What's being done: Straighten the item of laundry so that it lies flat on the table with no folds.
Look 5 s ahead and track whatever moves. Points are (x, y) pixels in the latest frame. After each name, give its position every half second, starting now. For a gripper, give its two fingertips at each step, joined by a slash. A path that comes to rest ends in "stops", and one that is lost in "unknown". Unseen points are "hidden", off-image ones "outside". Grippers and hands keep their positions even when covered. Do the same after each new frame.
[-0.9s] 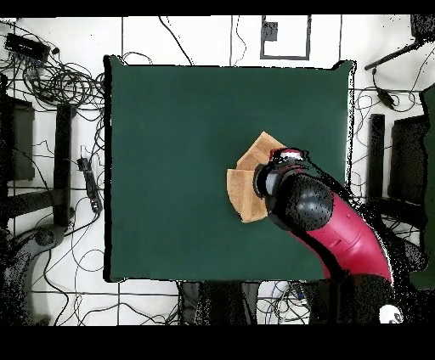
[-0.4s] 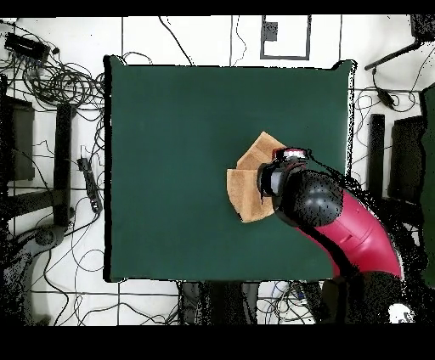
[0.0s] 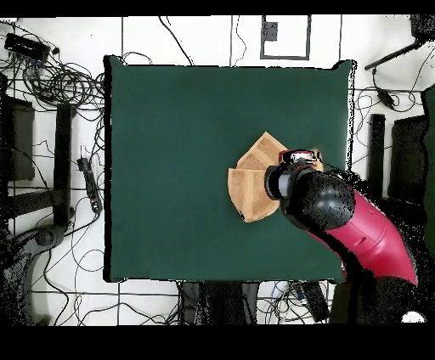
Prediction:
gripper: (290, 160)/(290, 171) (298, 155)/(297, 171) (295, 144)/(294, 161) (281, 122)/(280, 138) (274, 100)/(273, 117) (265, 96)/(264, 113) (253, 99)/(250, 115) (261, 102)/(256, 118) (274, 113)/(268, 128) (253, 120)/(249, 134) (256, 125)/(252, 140)

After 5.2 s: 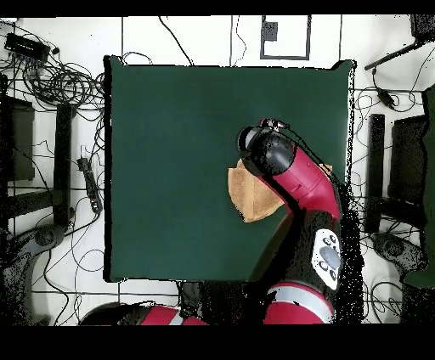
gripper: (272, 130)/(267, 144) (266, 139)/(261, 152) (249, 142)/(244, 155) (255, 145)/(250, 157) (259, 151)/(253, 163) (259, 148)/(253, 160) (261, 149)/(254, 160) (261, 157)/(254, 168) (254, 162)/(247, 173) (252, 159)/(245, 170) (251, 159)/(245, 170)

